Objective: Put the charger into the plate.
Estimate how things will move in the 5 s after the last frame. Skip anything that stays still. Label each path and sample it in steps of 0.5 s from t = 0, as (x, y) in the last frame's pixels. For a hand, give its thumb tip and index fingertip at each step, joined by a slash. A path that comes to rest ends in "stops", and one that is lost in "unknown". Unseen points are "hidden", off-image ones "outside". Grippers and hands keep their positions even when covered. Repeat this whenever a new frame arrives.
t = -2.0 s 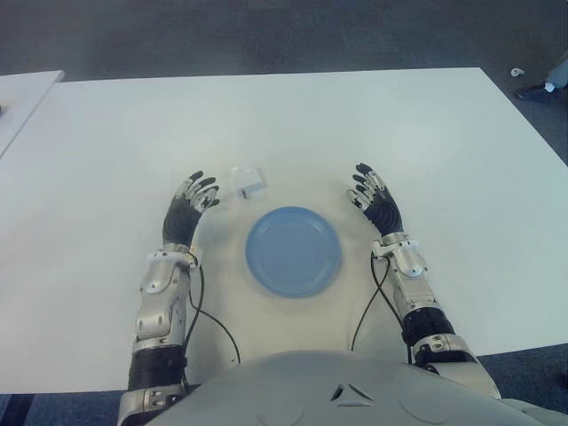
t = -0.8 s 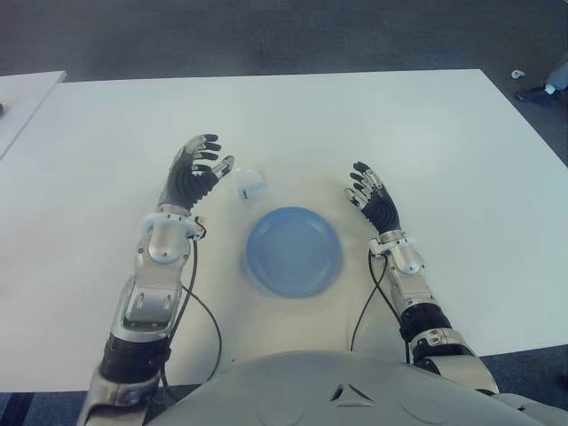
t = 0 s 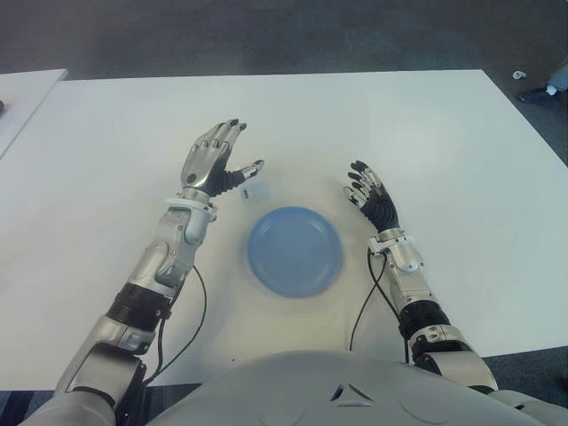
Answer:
left robot hand: (263, 162)/(246, 125) (267, 159)/(250, 123) (272, 163)/(256, 130) (273, 166)/(257, 135) (273, 167)/(257, 138) (272, 164)/(257, 137) (265, 167)/(250, 143) (262, 172)/(246, 149) (258, 176)/(240, 153) (261, 175)/(243, 151) (264, 181)/(250, 156)

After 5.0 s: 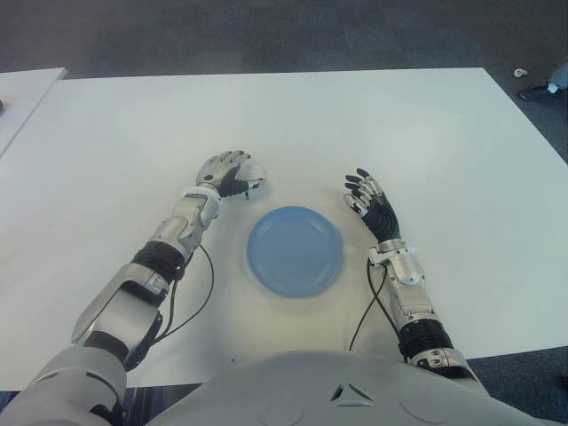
left robot hand: (264, 181)/(250, 156) (263, 185)/(251, 157) (261, 188)/(253, 157) (260, 189)/(251, 157) (258, 193)/(252, 162) (256, 189)/(249, 158) (256, 179)/(247, 147) (257, 168)/(246, 134) (258, 168)/(248, 134) (258, 168)/(250, 135) (258, 173)/(252, 140)

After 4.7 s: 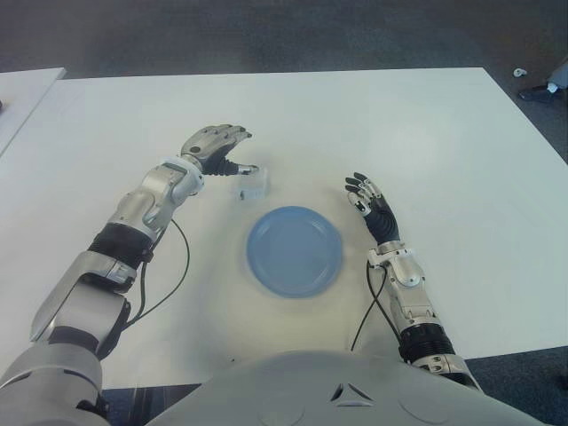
left robot hand: (258, 169)/(251, 135) (258, 176)/(252, 144) (257, 181)/(253, 148) (257, 184)/(253, 151) (255, 191)/(254, 158) (253, 198)/(255, 165) (252, 199)/(255, 165) (253, 200)/(254, 167) stops

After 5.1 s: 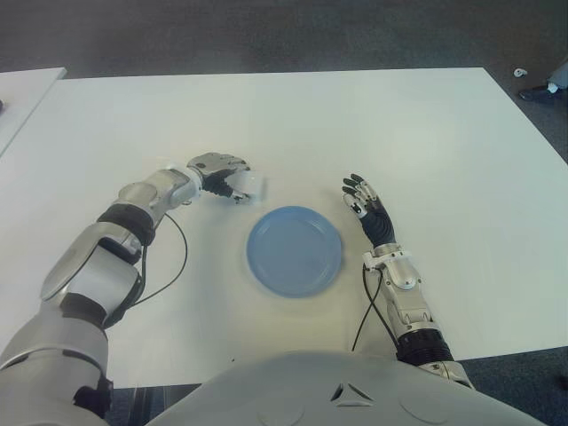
white charger: (246, 185) (245, 185) (245, 182) (246, 178) (245, 175) stops
left robot hand: (248, 197)/(249, 169) (248, 197)/(249, 169) (245, 190)/(248, 160) (241, 183)/(247, 152) (237, 179)/(245, 147) (235, 178)/(243, 149) (240, 182)/(240, 154) (250, 188)/(242, 159) (250, 174)/(240, 142) (250, 162)/(234, 130) (249, 161)/(228, 130)

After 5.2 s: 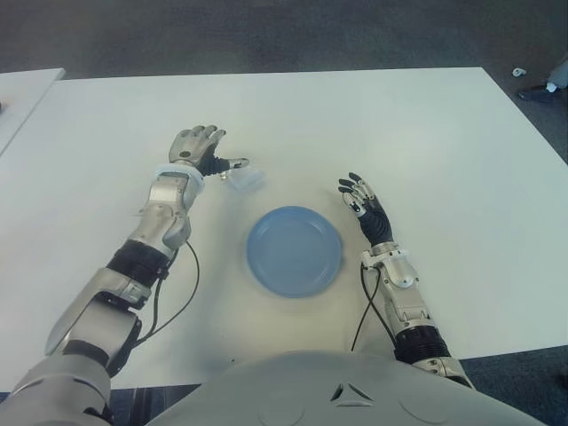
left robot hand: (248, 162)/(225, 132) (250, 167)/(223, 140) (253, 175)/(227, 149) (256, 183)/(231, 158) (259, 186)/(236, 161) (260, 190)/(240, 162) (265, 193)/(244, 164) (266, 192)/(247, 163) (265, 192)/(248, 162) (264, 193)/(248, 162) (260, 191)/(244, 162)

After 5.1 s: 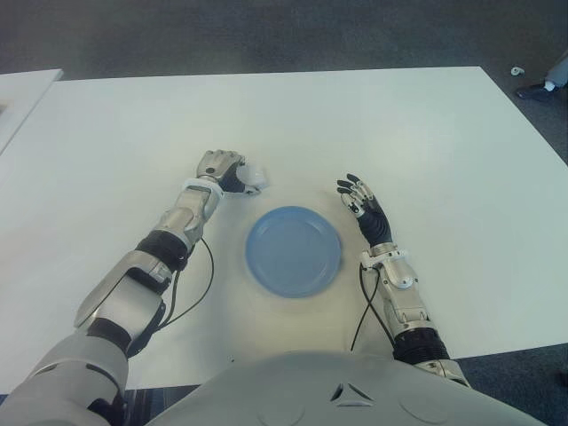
white charger: (251, 177) (253, 173) (255, 169) (258, 164) (260, 163) (263, 172) (266, 182) (270, 201) (277, 223) (280, 233) (285, 237)
left robot hand: (259, 191)/(243, 162) (262, 186)/(245, 159) (265, 181)/(246, 156) (268, 175)/(247, 151) (271, 175)/(250, 149) (275, 187)/(255, 156) (279, 200)/(260, 164) (283, 219)/(265, 181) (289, 242)/(272, 203) (292, 252)/(275, 215) (296, 254)/(279, 218)

